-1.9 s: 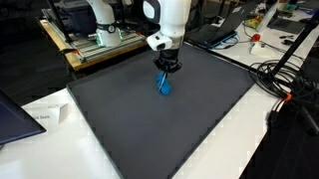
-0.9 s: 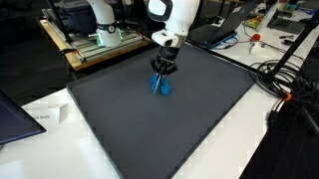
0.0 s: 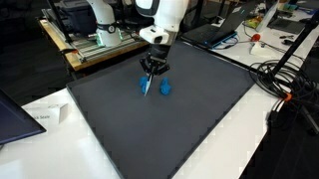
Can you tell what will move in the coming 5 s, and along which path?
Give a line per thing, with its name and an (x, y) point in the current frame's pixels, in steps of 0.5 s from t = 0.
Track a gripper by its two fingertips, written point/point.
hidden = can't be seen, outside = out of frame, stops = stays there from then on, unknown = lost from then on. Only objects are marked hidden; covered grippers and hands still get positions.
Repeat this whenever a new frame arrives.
white dough scraper: (148, 85) (148, 72) (149, 61) (151, 54) (155, 56) (159, 58) (162, 62) (165, 69) (162, 75) (152, 75) (148, 73)
gripper: (149, 80)/(150, 81) (148, 70)/(149, 70) (151, 55)/(152, 56) (153, 50)/(153, 51) (158, 54)/(158, 55) (162, 57)/(163, 57) (164, 61)/(164, 62) (169, 66)/(170, 67) (166, 75)/(166, 76) (155, 76)/(155, 76) (150, 71)/(151, 71)

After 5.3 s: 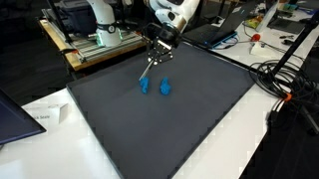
white dough scraper: (147, 70) (148, 66) (150, 62) (153, 60) (156, 59) (163, 58) (168, 59) (171, 60) (173, 63) (173, 66) (174, 62)
gripper: (150, 68)/(150, 69) (149, 63)/(150, 63) (152, 58)/(152, 58) (153, 56)/(154, 56) (156, 56)/(157, 56) (163, 55)/(163, 55) (167, 54)/(167, 54) (168, 56)/(169, 56) (170, 59)/(171, 59) (170, 62)/(170, 62) (171, 59)/(172, 59)

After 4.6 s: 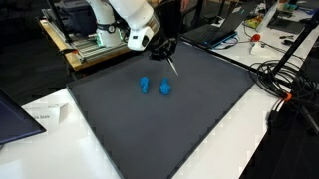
white dough scraper: (172, 66) (174, 61) (168, 60) (162, 62) (162, 65) (161, 68) (159, 72) (158, 78) (158, 85) (156, 87) (153, 87)
gripper: (170, 62)/(171, 62) (171, 58)/(172, 58) (164, 56)/(165, 55) (157, 59)/(157, 58) (160, 62)/(160, 61) (156, 68)/(157, 67) (153, 70)/(154, 70) (154, 77)/(154, 76) (154, 85)/(155, 84) (152, 88)/(152, 88) (148, 85)/(149, 85)

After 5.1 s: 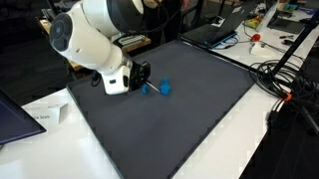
white dough scraper: (152, 87) (151, 82) (152, 77) (155, 72) (158, 65) (159, 65) (162, 63) (164, 66) (164, 70) (165, 75) (166, 78)
gripper: (147, 84)/(148, 83) (147, 79)/(147, 79) (147, 75)/(148, 75) (152, 67)/(153, 66) (158, 62)/(159, 61) (158, 62)/(159, 62) (161, 61)/(162, 61) (166, 61)/(167, 61) (167, 68)/(167, 68) (166, 73)/(167, 73) (167, 77)/(168, 77)

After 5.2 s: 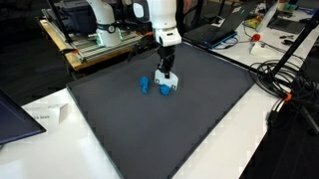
white dough scraper: (166, 80) (167, 81) (168, 82) (171, 84) (171, 87) (171, 77) (168, 72) (164, 71) (160, 69) (157, 74) (156, 77)
gripper: (168, 78)/(168, 78) (169, 80)/(169, 80) (169, 81)/(169, 80) (172, 82)/(173, 82) (173, 85)/(173, 85) (174, 75)/(174, 75) (166, 70)/(167, 69) (164, 67)/(165, 67) (162, 67)/(163, 67) (160, 72)/(161, 72) (159, 75)/(160, 76)

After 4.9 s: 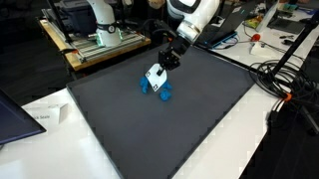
white dough scraper: (156, 77) (157, 76) (158, 78) (161, 78) (161, 77) (163, 71) (167, 60) (174, 55) (180, 53) (181, 58) (180, 66)
gripper: (159, 75)/(160, 76) (160, 74)/(161, 75) (161, 76)/(162, 77) (164, 77)/(164, 77) (164, 75)/(165, 76) (166, 69)/(166, 69) (169, 58)/(169, 58) (176, 53)/(177, 52) (182, 50)/(182, 50) (179, 56)/(180, 56) (179, 64)/(180, 64)

